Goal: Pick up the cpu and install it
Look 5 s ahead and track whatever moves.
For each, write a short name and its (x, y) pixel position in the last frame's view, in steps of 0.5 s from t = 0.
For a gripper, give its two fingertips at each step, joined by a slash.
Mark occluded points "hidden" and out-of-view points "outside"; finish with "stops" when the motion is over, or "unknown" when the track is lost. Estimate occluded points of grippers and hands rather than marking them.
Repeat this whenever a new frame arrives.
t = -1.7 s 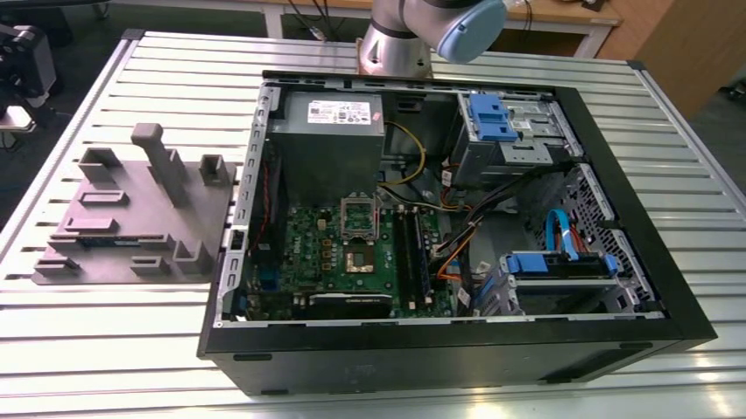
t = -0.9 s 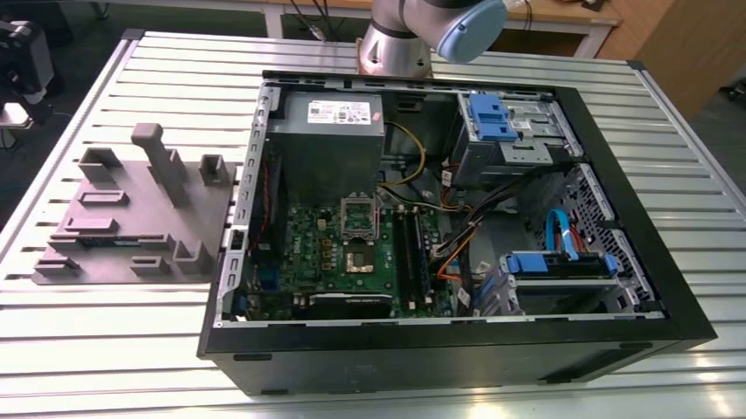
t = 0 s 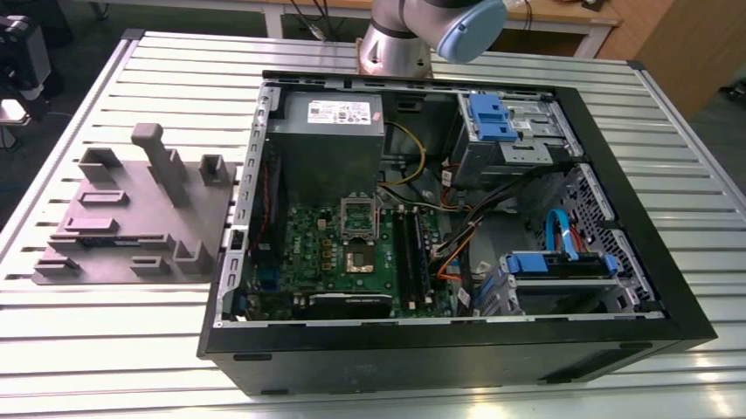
silver square CPU: (6, 112) (6, 111) (6, 111) (6, 110) (6, 110) (4, 105) (1, 99) (1, 96) (1, 93) stops
gripper: (48, 126)/(9, 125) (46, 124)/(7, 123) (46, 123)/(7, 123) (47, 123)/(9, 123) (48, 123)/(9, 123) (46, 121)/(7, 121) (41, 114)/(1, 114) (36, 108)/outside (31, 102)/outside stops

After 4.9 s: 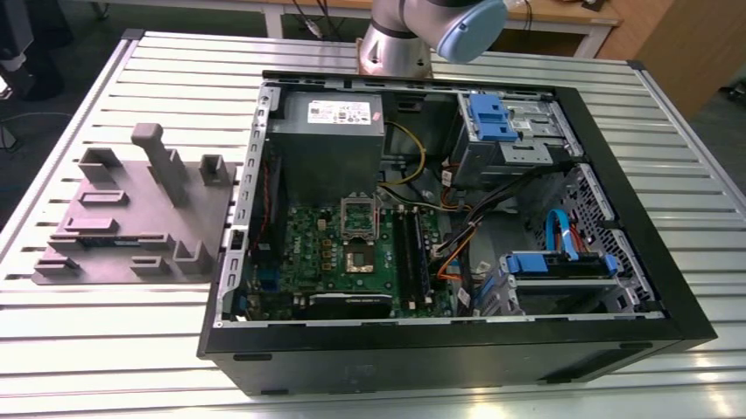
gripper: (32, 101)/outside (35, 101)/outside (36, 101)/outside (38, 101)/outside (40, 101)/outside (43, 101)/(2, 101) (45, 101)/(5, 101) (47, 101)/(6, 101) stops

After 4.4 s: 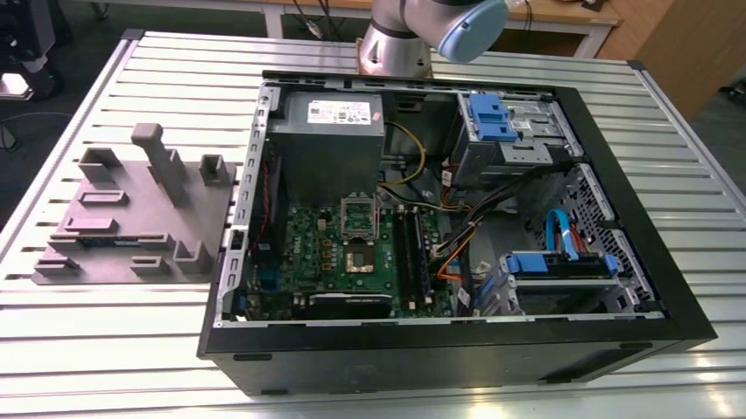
silver square CPU: (9, 86) (12, 86) (13, 86) (14, 86) (16, 86) (18, 86) (20, 86) (27, 87) (34, 87) (38, 86) (41, 85)
gripper: (51, 101)/(10, 101) (53, 102)/(12, 101) (53, 102)/(13, 101) (55, 102)/(14, 101) (56, 102)/(15, 101) (58, 102)/(17, 101) (59, 102)/(18, 101) (64, 102)/(24, 101) (74, 102)/(33, 101) (82, 102)/(42, 101) (86, 102)/(46, 101)

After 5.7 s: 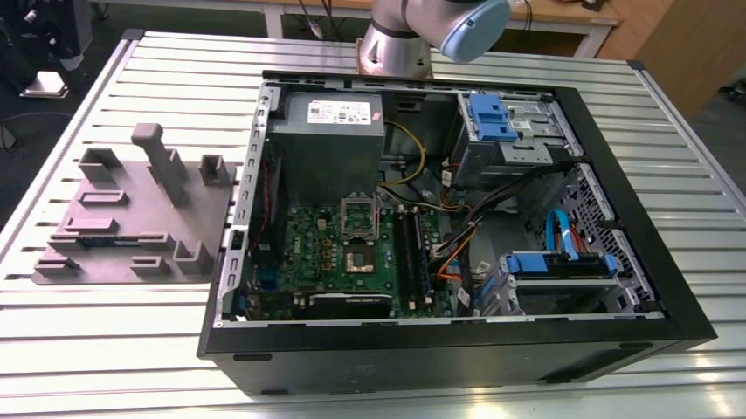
silver square CPU: (45, 84) (47, 83) (48, 83) (50, 83) (52, 83) (54, 84) (56, 84) (58, 84) stops
gripper: (83, 99)/(43, 98) (82, 98)/(42, 97) (85, 98)/(45, 97) (88, 98)/(47, 97) (89, 98)/(49, 97) (91, 98)/(51, 97) (93, 98)/(53, 97) (95, 98)/(55, 97) stops

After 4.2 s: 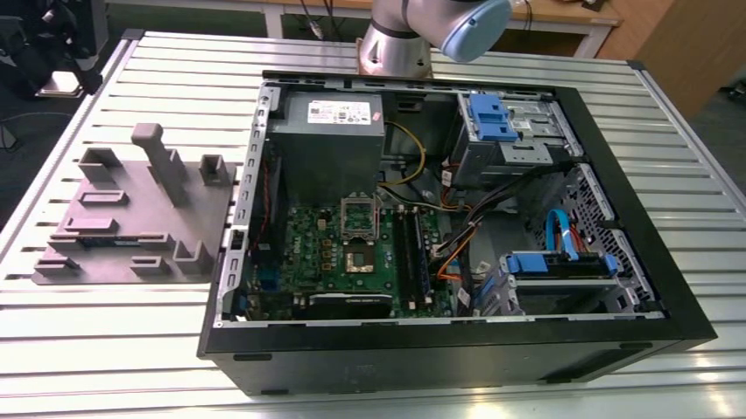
silver square CPU: (61, 84) (62, 84) (63, 84) (65, 84) (66, 84) (67, 84) (69, 84) (69, 84) (72, 84) (80, 85) (89, 86)
gripper: (97, 98)/(57, 97) (99, 98)/(58, 97) (100, 98)/(59, 97) (101, 98)/(61, 97) (103, 98)/(62, 97) (104, 98)/(63, 97) (105, 99)/(65, 98) (105, 99)/(65, 98) (108, 99)/(68, 98) (116, 99)/(76, 98) (124, 99)/(83, 98)

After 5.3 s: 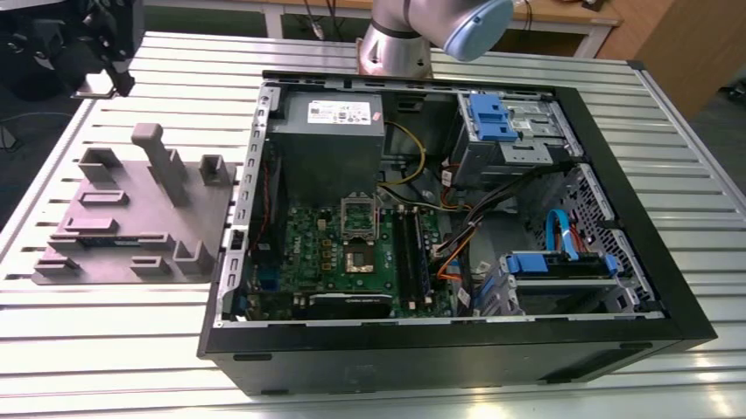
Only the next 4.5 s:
silver square CPU: (94, 86) (97, 88) (103, 90) (113, 92) (136, 94) (154, 94) (162, 95) (166, 95) (168, 96) (173, 96)
gripper: (129, 99)/(89, 98) (134, 100)/(94, 99) (132, 104)/(91, 103) (145, 105)/(105, 104) (167, 106)/(127, 105) (185, 106)/(146, 105) (194, 107)/(155, 106) (195, 107)/(155, 106) (197, 107)/(158, 106) (201, 107)/(162, 106)

